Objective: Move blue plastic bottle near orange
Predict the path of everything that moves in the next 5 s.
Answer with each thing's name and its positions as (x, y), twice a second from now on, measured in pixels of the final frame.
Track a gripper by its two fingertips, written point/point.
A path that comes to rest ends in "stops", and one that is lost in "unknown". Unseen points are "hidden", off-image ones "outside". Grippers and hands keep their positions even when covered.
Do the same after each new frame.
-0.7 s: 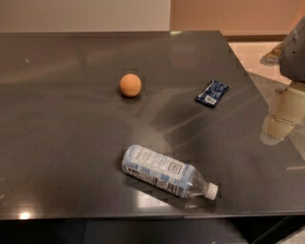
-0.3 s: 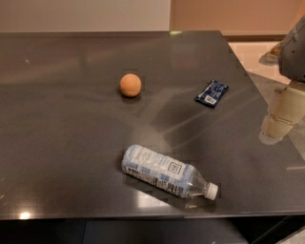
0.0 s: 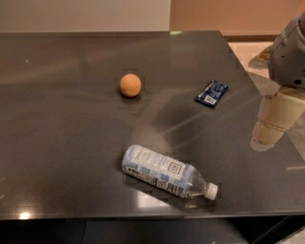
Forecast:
blue plastic bottle: (166, 173) (166, 173) (166, 173) (166, 173) (166, 173) (166, 173) (168, 168) (170, 155) (170, 136) (168, 120) (167, 111)
robot gripper: (258, 147)/(250, 64) (238, 168)/(225, 79) (217, 189)/(208, 96) (199, 208)/(196, 113) (185, 222)/(187, 131) (177, 219)/(180, 145) (176, 203)/(179, 152) (178, 182)/(182, 147) (176, 160)/(181, 128) (172, 141)/(177, 112) (169, 132)/(176, 104)

